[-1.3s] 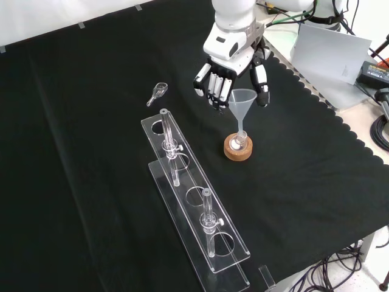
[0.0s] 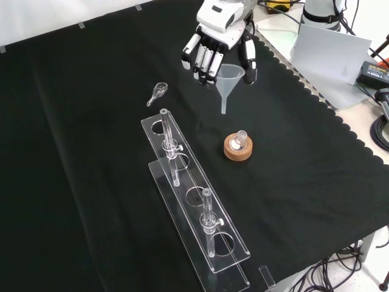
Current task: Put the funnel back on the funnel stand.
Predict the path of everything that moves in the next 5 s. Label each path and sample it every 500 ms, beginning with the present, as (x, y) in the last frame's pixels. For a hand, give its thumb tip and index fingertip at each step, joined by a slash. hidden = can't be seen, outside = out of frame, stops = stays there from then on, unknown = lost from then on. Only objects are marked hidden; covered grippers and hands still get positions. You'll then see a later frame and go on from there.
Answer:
translucent plastic funnel: (227, 83) (206, 75) (185, 69) (178, 71) (170, 74) (170, 85) (170, 95) (167, 100) (170, 107) (167, 111) (168, 114)
white and black robot hand: (250, 82)/(210, 86) (229, 76)/(189, 79) (208, 72)/(166, 75) (200, 74)/(160, 77) (192, 77)/(150, 81) (192, 86)/(151, 94) (193, 95)/(153, 106) (190, 99)/(150, 111) (193, 106)/(153, 122) (190, 109)/(153, 126) (191, 111)/(153, 131)

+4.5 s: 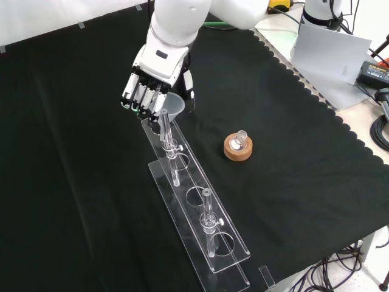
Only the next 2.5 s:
translucent plastic funnel: (167, 111) (168, 114) (166, 113) (162, 120) stops
white and black robot hand: (190, 109)/(153, 126) (191, 111)/(153, 131) (190, 109)/(150, 132) (192, 109)/(148, 137) (189, 103)/(140, 127) (187, 98)/(134, 118)

